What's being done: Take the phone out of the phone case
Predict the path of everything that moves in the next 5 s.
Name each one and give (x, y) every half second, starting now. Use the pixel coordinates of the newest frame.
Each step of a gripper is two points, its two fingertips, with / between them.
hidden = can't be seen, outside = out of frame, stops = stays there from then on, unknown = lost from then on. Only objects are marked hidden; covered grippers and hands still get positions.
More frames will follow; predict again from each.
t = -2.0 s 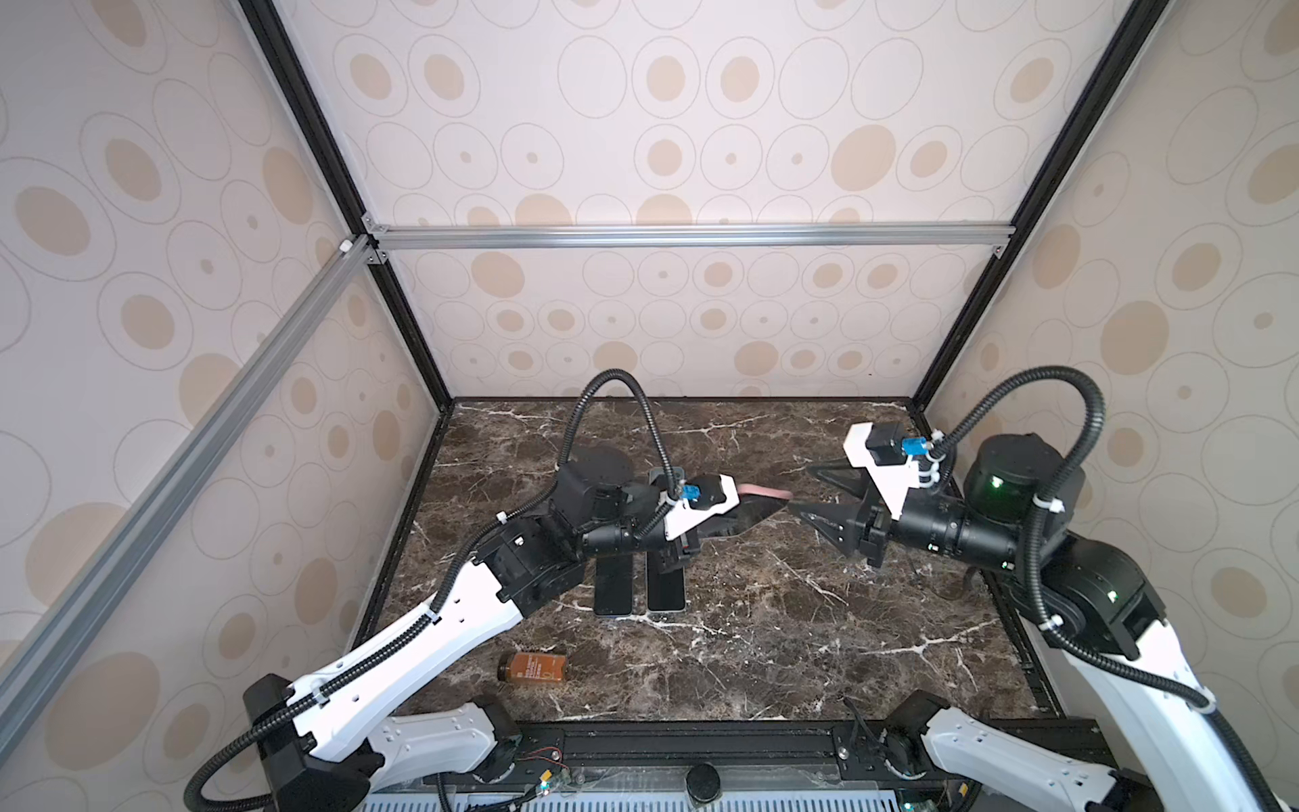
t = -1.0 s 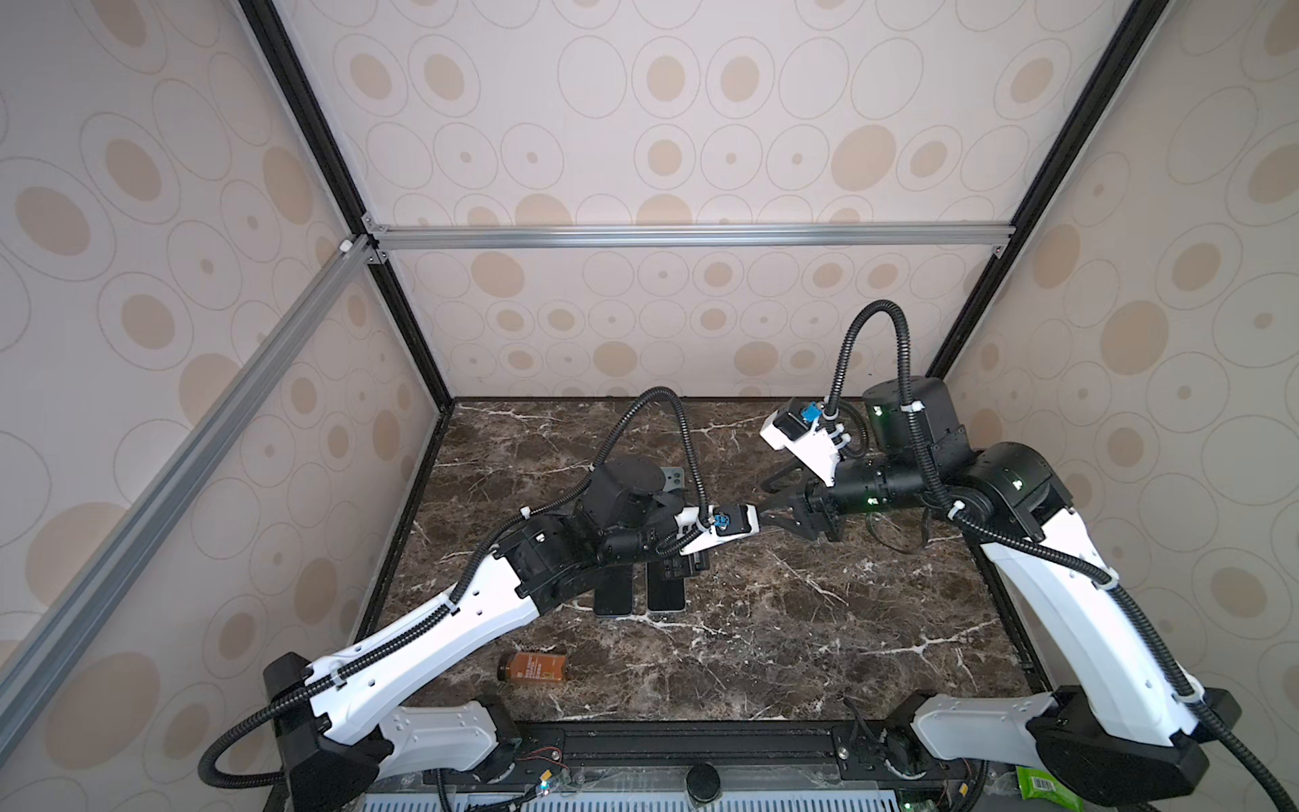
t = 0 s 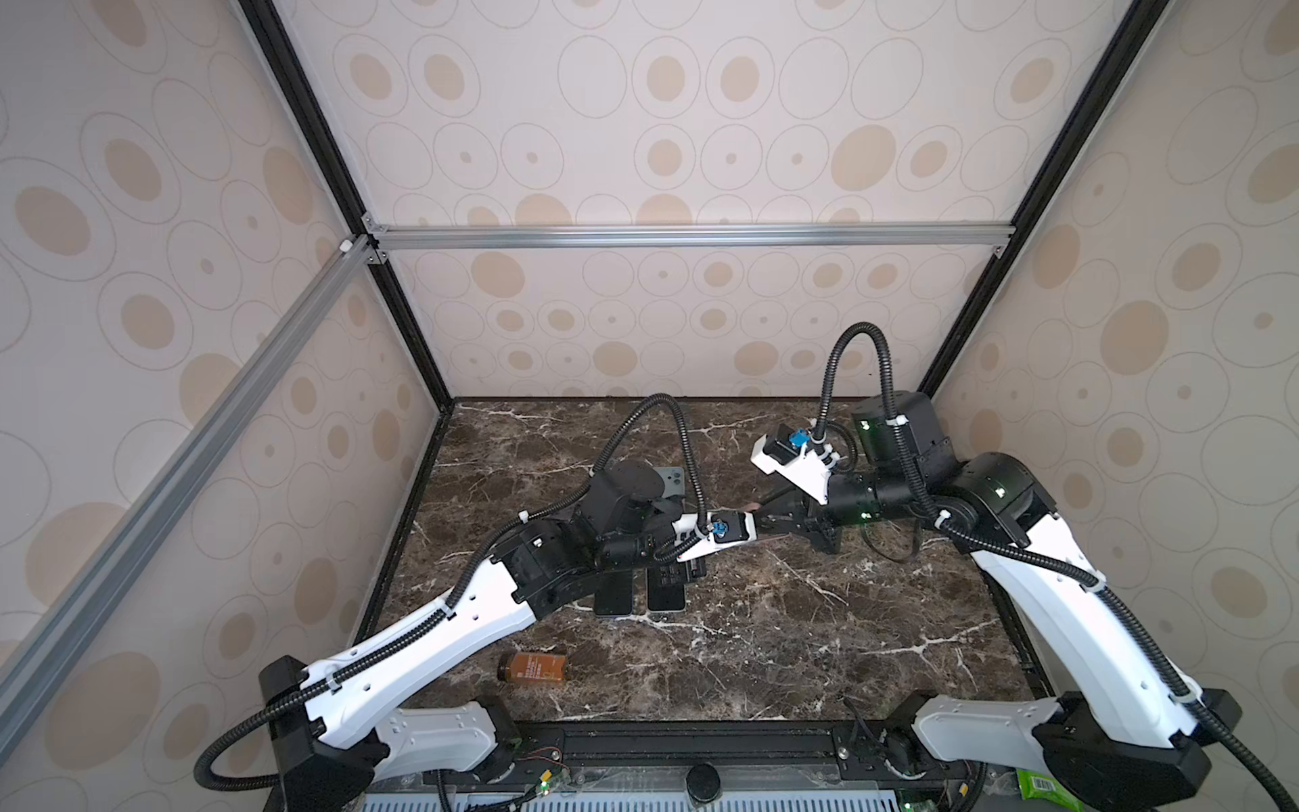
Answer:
pink phone case: (739, 516) (759, 513) (776, 525) (792, 538) (794, 541) (796, 544) (786, 550) (779, 552) (775, 556) (775, 556) (790, 550)
black phone: (733, 524) (706, 540) (709, 541) (712, 542) (720, 551) (729, 560) stops
robot's left gripper: (732, 537)/(733, 541) (735, 546)/(736, 550) (728, 535)/(730, 537) (710, 538)/(713, 538) (724, 539)/(726, 538) (725, 555)/(727, 554) (721, 556)/(723, 555) (722, 551)/(724, 550) (723, 553)/(725, 552) (717, 558)/(726, 553) (704, 562)/(719, 555)
robot's right gripper: (752, 516)/(753, 512) (761, 478)/(763, 477) (814, 514)/(818, 514) (825, 526)/(828, 526) (832, 524)/(835, 525) (829, 536)/(832, 537) (818, 540)/(821, 541) (811, 543)/(814, 543) (806, 545)/(808, 546) (807, 545)/(810, 545) (818, 539)/(821, 540)

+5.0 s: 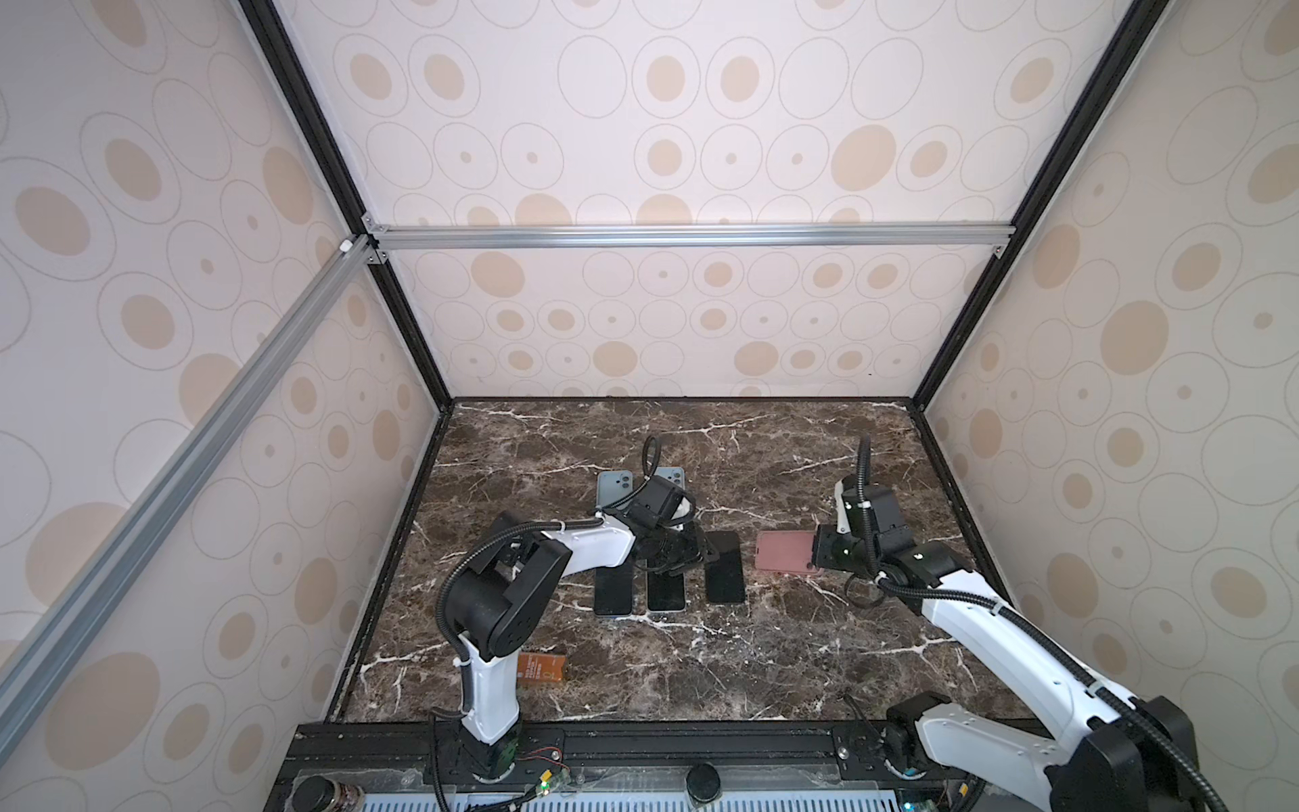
pink phone case: (790, 550) (779, 539) (761, 560) (759, 568) (759, 567) (761, 562) (744, 523) (726, 498) (727, 487) (722, 495) (717, 497)
robot's left gripper: (704, 562)/(719, 555) (718, 494)/(746, 503) (730, 518)/(752, 545) (739, 538)/(748, 552) (741, 544)/(746, 551) (742, 541)/(742, 541) (727, 505)/(727, 505) (705, 494)/(705, 494) (712, 487)/(713, 486) (703, 492)/(703, 492) (695, 495)/(705, 493)
robot's right gripper: (818, 539)/(821, 540) (807, 516)/(809, 515) (785, 533)/(786, 531) (783, 537)/(784, 536) (783, 537)/(784, 536) (781, 530)/(784, 528) (794, 502)/(820, 500) (770, 495)/(795, 502) (745, 482)/(768, 488) stops

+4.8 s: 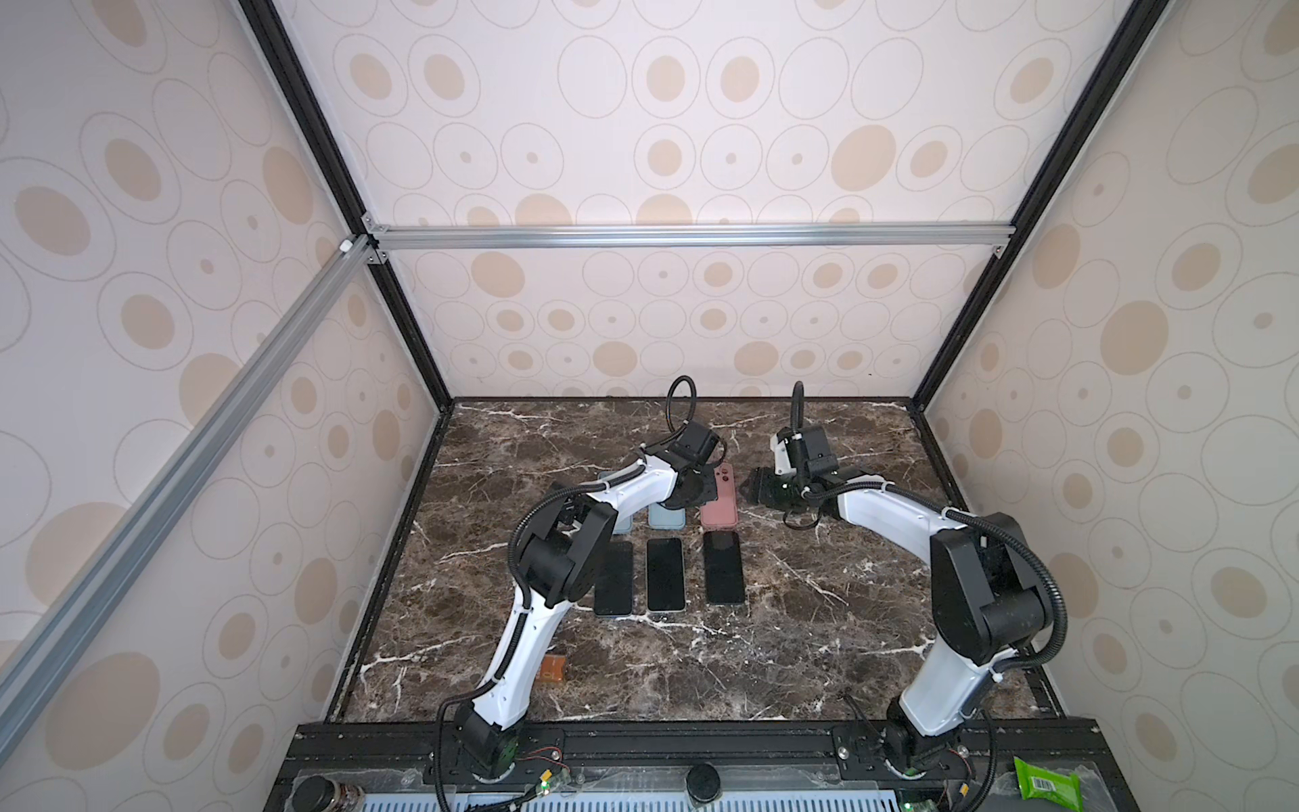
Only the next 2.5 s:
robot's left gripper: (701, 495)/(701, 495) (699, 482)/(716, 478) (628, 443)/(678, 446) (520, 510)/(576, 510) (498, 530)/(551, 528) (491, 519)/(543, 516)
robot's right gripper: (741, 489)/(765, 495) (744, 478)/(773, 483) (795, 493)/(839, 490) (835, 522)/(889, 523) (830, 516)/(881, 515) (819, 513)/(866, 510)

